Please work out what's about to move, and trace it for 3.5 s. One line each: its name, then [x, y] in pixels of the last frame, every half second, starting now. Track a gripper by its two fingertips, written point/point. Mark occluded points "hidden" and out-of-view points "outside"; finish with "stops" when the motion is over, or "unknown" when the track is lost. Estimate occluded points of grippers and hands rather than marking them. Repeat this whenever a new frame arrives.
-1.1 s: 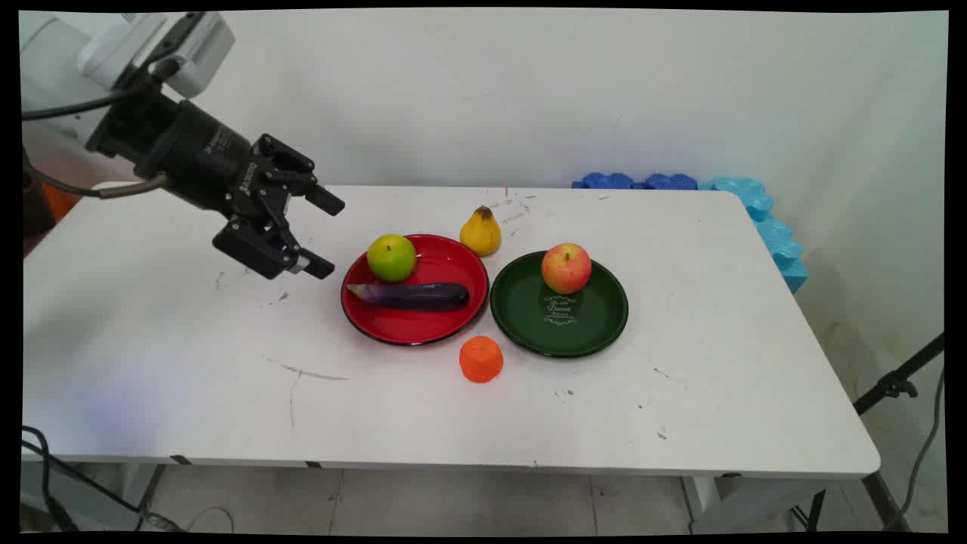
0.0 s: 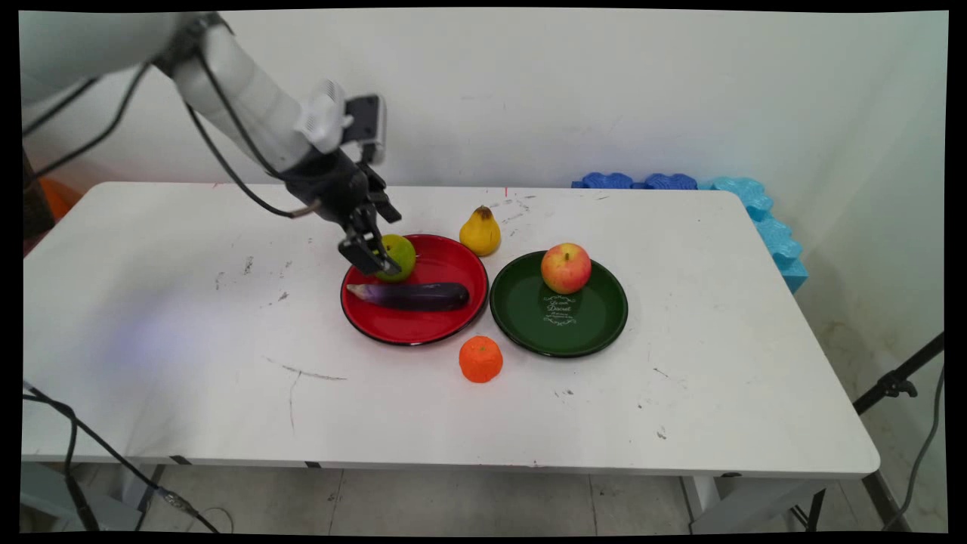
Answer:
purple eggplant: [413, 296] [413, 296] [413, 296] [415, 292] [420, 284] [444, 303] [456, 364] [464, 396]
black robot gripper: [399, 218]/[385, 270] [413, 248]/[398, 296] [419, 271]/[407, 304] [425, 280]/[414, 302] [432, 274]/[422, 293] [454, 293]/[442, 316] [468, 354]/[456, 379] [473, 386]/[464, 411]

